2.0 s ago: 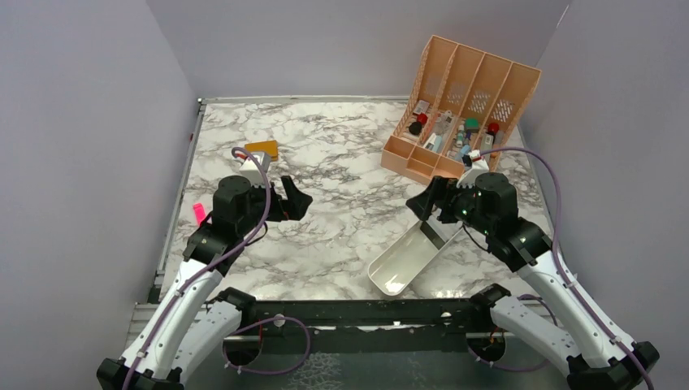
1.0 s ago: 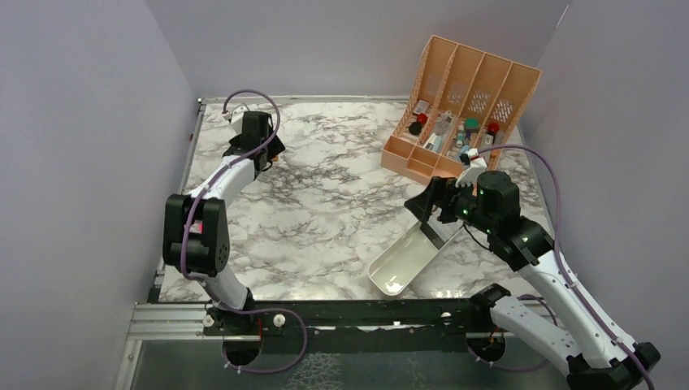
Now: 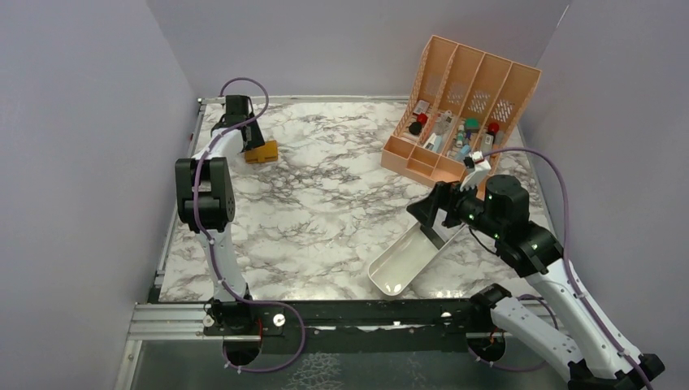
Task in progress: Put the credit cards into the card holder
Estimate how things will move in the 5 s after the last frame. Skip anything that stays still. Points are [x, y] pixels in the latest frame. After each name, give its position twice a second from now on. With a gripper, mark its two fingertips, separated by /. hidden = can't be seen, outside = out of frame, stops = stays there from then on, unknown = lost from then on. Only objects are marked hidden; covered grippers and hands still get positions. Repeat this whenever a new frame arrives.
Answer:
orange card holder: [262, 152] [268, 151] [293, 167] [321, 188] [322, 190] [324, 192] [335, 196] [336, 202] [331, 203] stops
robot's left gripper: [238, 151]/[255, 145] [252, 153]/[255, 152] [277, 163]/[277, 163] [312, 176]/[312, 176] [321, 185]/[321, 185] [321, 183]/[327, 179] [311, 173]/[326, 171] [322, 180]/[329, 181] [331, 188]/[331, 188] stops
robot's right gripper: [410, 206]/[434, 201] [411, 206]/[435, 201] [408, 200]/[431, 197] [379, 192]/[401, 183] [324, 224]/[344, 198] [337, 203]/[338, 202] [348, 197]/[349, 196] [338, 213]/[338, 212] [334, 213]/[335, 210] [339, 192]/[349, 189] [325, 199]/[336, 195]

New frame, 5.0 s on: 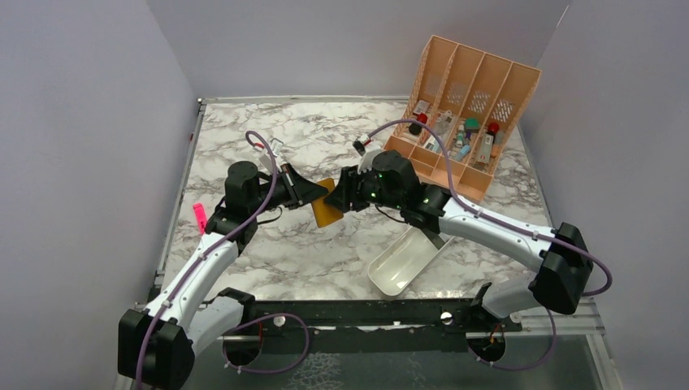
orange card holder: [326, 203] [325, 203] [329, 207] [325, 225] [324, 226] [325, 225] [326, 224] [332, 223] stops
robot's left gripper: [326, 189]/[327, 189] [326, 188]/[327, 188] [326, 193]/[329, 192] [313, 210]/[326, 205] [305, 211]/[322, 205] [305, 214]/[322, 208] [299, 213]/[315, 209] [306, 224]/[320, 218] [318, 222]/[327, 218] [325, 217]/[325, 217] [322, 212]/[322, 212]
robot's right gripper: [325, 199]/[336, 195] [333, 195]/[334, 195] [348, 204]/[349, 203] [343, 220]/[343, 220] [338, 222]/[338, 222] [332, 216]/[333, 216] [358, 209]/[358, 209] [366, 210]/[366, 209] [368, 211]/[368, 211] [368, 214]/[373, 214] [353, 208]/[362, 206]

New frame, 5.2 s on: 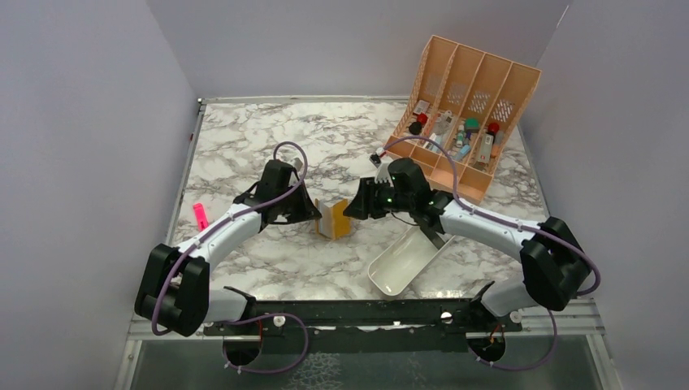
robot's left gripper: [320, 215]/[320, 215] [319, 216]/[319, 216] [324, 219]/[325, 219] [323, 220]/[324, 219] [321, 222]/[331, 218] stops
robot's right gripper: [344, 213]/[353, 211] [335, 225]/[343, 223] [341, 230]/[348, 228] [342, 229]/[349, 227] [334, 226]/[339, 225] stops

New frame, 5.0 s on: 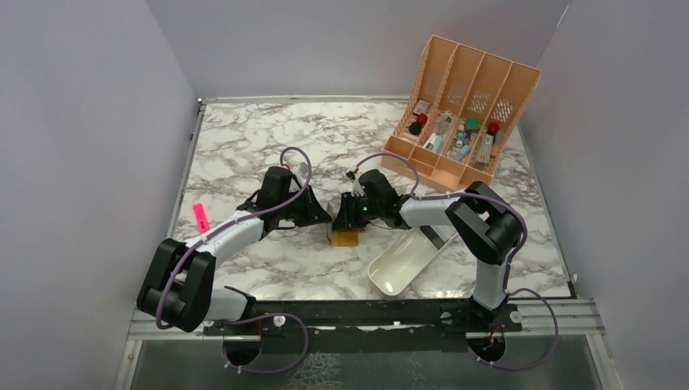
robot's left gripper: [330, 218]/[331, 218] [331, 218]/[331, 218] [331, 218]/[331, 218] [331, 219]/[331, 219] [329, 216]/[329, 216] [330, 216]/[330, 216] [326, 216]/[326, 216] [322, 205]/[322, 205] [327, 210]/[327, 210] [307, 216]/[313, 213] [306, 217]/[320, 210]
robot's right gripper: [332, 227]/[336, 227] [332, 228]/[336, 227] [331, 227]/[337, 226] [338, 218]/[347, 217] [342, 219]/[348, 218] [340, 220]/[345, 219] [346, 207]/[353, 206] [337, 211]/[345, 210] [333, 212]/[339, 211] [341, 218]/[346, 217] [341, 218]/[345, 217]

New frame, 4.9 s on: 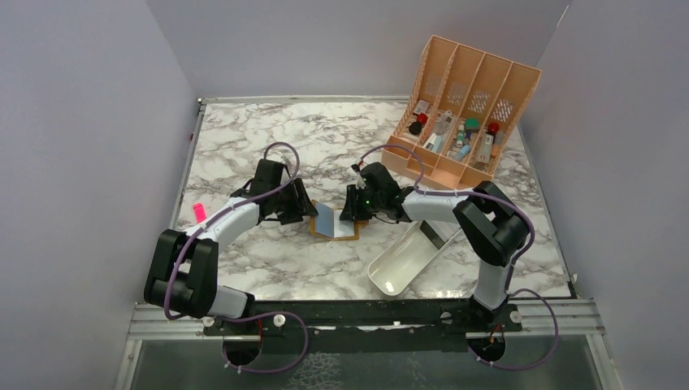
robot's left gripper: [304, 218]/[317, 212] [312, 217]/[325, 211] [302, 222]/[308, 219] [298, 219]/[309, 214] [313, 208]/[321, 204] [324, 216]/[331, 213] [332, 219]/[339, 216] [339, 217]/[346, 214] stops
robot's right gripper: [341, 217]/[346, 217] [340, 221]/[344, 220] [341, 219]/[346, 219] [342, 217]/[348, 216] [350, 206]/[358, 203] [389, 203]/[401, 197] [413, 209]/[429, 199] [425, 220]/[440, 205] [431, 231]/[444, 215] [431, 226]/[440, 215] [434, 218]/[438, 214]

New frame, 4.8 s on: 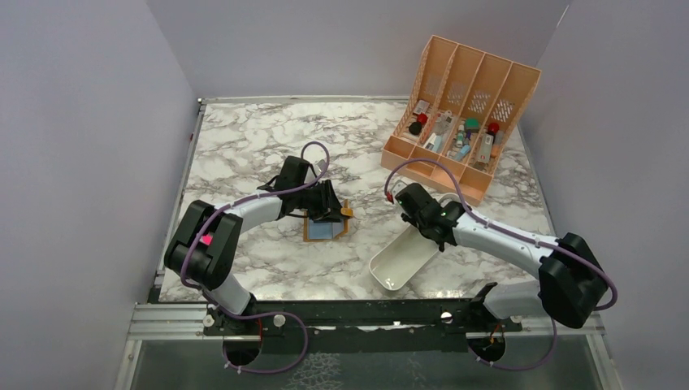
black credit card: hidden hidden hidden hidden [403, 202] [367, 212] [353, 225] [348, 229] [343, 224] [343, 218] [348, 215]
robot's left gripper: [341, 218]/[348, 215] [341, 218]/[348, 215] [340, 218]/[348, 214] [342, 216]/[349, 213] [344, 213]/[350, 210] [343, 209]/[349, 207] [343, 208]/[350, 205] [337, 194]/[346, 190] [311, 203]/[319, 199] [303, 221]/[314, 216] [302, 227]/[317, 220]
robot's right gripper: [433, 220]/[439, 212] [435, 215]/[436, 214] [432, 211]/[432, 210] [433, 207]/[433, 207] [400, 184]/[400, 184] [370, 201]/[370, 201] [353, 217]/[353, 217] [352, 218]/[352, 218] [345, 214]/[345, 214] [345, 207]/[345, 207] [351, 206]/[351, 206]

